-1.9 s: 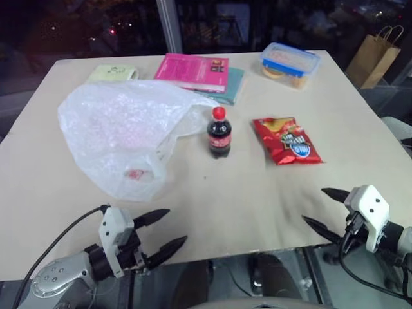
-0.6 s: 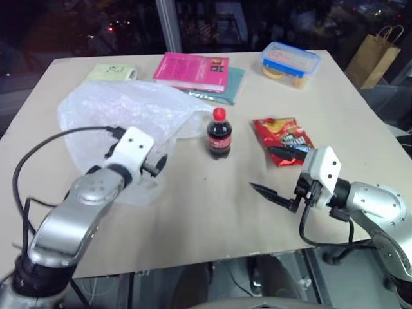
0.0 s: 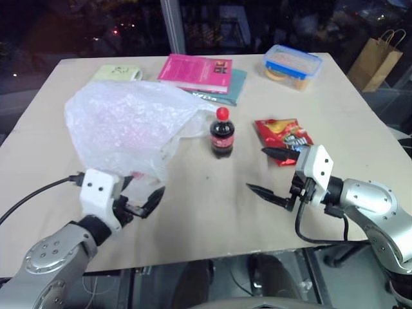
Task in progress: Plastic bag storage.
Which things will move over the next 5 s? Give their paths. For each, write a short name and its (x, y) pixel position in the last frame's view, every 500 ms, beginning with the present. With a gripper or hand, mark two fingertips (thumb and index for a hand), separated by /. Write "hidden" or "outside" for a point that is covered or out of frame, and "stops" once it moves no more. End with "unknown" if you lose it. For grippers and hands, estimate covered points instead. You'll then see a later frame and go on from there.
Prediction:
white plastic bag: (130, 133) (129, 133) (131, 130) (129, 127) (126, 128) (129, 126) (132, 130) (130, 133) (158, 122) (173, 122) (173, 127)
small cola bottle: (220, 134) (220, 134) (220, 134) (220, 134) (220, 134) (224, 133) (215, 134) (208, 136) (231, 118) (227, 138) (219, 143)
left gripper: (133, 176)/(165, 187) (173, 175)/(177, 175) (147, 147)/(149, 145) (130, 133)/(132, 131) (133, 136)/(136, 135) (143, 134)/(145, 132) (162, 141)/(164, 139) (170, 146)/(173, 144) (205, 138)/(207, 136) (200, 133)/(203, 131) (204, 143)/(207, 141)
right gripper: (261, 150)/(245, 183) (266, 149)/(248, 180) (262, 146)/(246, 177) (238, 123)/(217, 142) (223, 124)/(205, 137) (225, 126)/(208, 138) (211, 126)/(202, 127) (205, 129)/(198, 124) (222, 113)/(217, 105) (220, 131)/(216, 125) (215, 138)/(210, 134)

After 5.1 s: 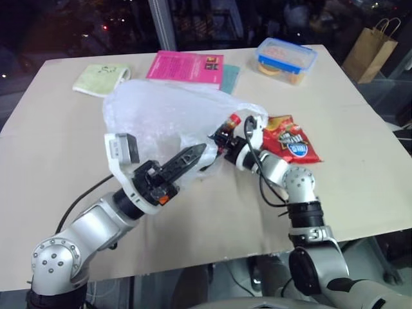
white plastic bag: (173, 127) (170, 130) (176, 133) (183, 134) (183, 131) (186, 132) (184, 132) (181, 131) (173, 129) (178, 127) (174, 120)
red chip packet: (286, 141) (286, 141) (286, 141) (286, 141) (286, 141) (286, 141) (286, 141) (283, 139) (265, 131) (267, 137) (281, 158)
left gripper: (205, 145)/(207, 144) (200, 143)/(202, 141) (188, 126)/(191, 124) (179, 119)/(181, 117) (179, 117)/(182, 115) (177, 117)/(179, 115) (177, 118)/(179, 116) (178, 119)/(180, 117) (182, 117)/(184, 115) (178, 112)/(180, 110) (157, 92)/(159, 90)
right gripper: (214, 139)/(209, 136) (198, 131)/(194, 131) (218, 131)/(210, 146) (278, 144)/(268, 173) (307, 152)/(292, 176) (315, 152)/(297, 171) (312, 152)/(309, 171) (304, 149)/(309, 166) (274, 144)/(276, 149) (279, 147)/(281, 151) (298, 172)/(300, 175)
human hand: outside outside outside outside outside outside outside outside (408, 89)/(393, 79) outside (404, 33)/(391, 37)

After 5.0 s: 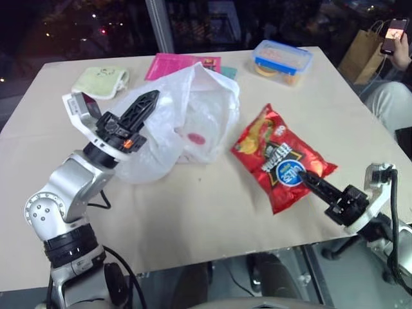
white plastic bag: (174, 120) (173, 122) (171, 130) (164, 132) (162, 137) (160, 133) (158, 129) (161, 121) (177, 94) (193, 67) (235, 104)
red chip packet: (281, 158) (239, 129) (209, 147) (159, 149) (154, 148) (154, 149) (154, 150) (159, 141) (179, 96) (199, 51) (232, 98)
left gripper: (157, 92)/(159, 90) (163, 91)/(165, 89) (169, 136)/(172, 134) (172, 151)/(175, 149) (161, 133)/(163, 131) (161, 135)/(163, 133) (161, 138)/(163, 136) (164, 139)/(165, 137) outside outside (201, 113)/(210, 110)
right gripper: (298, 172)/(300, 175) (267, 149)/(270, 153) (230, 148)/(232, 151) (188, 136)/(185, 142) (230, 113)/(210, 130) (219, 98)/(206, 109) (209, 83)/(202, 89) (194, 70)/(192, 73) outside outside (301, 106)/(282, 113)

